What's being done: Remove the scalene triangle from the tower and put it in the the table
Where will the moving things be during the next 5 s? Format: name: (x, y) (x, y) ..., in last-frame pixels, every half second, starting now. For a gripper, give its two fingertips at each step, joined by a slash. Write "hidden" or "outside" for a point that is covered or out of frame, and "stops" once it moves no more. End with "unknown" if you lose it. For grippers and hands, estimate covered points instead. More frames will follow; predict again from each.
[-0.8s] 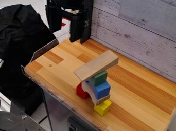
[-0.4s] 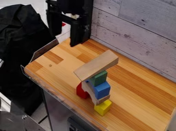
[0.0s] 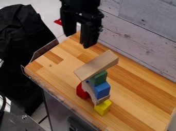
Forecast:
wooden scalene triangle block: (97, 65) (97, 65) (97, 65) (97, 65) (97, 66) (97, 64) (109, 62) (121, 62) (132, 66) (147, 77) (146, 85)
black robot gripper: (71, 34)/(89, 46) (88, 44)/(104, 58) (98, 50)/(113, 65) (98, 54)/(114, 68) (101, 57)/(112, 67) (103, 55)/(113, 65) (117, 55)/(125, 65) (131, 56)/(137, 67) (143, 61)/(148, 73) (157, 72)/(163, 83) (154, 78)/(160, 89)

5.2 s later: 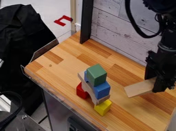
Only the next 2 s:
wooden scalene triangle block: (144, 87) (138, 95) (136, 100) stops
black robot gripper: (150, 80)/(158, 91) (142, 87)/(151, 98) (137, 91)/(149, 103) (128, 59)/(147, 72) (118, 44)/(137, 57)

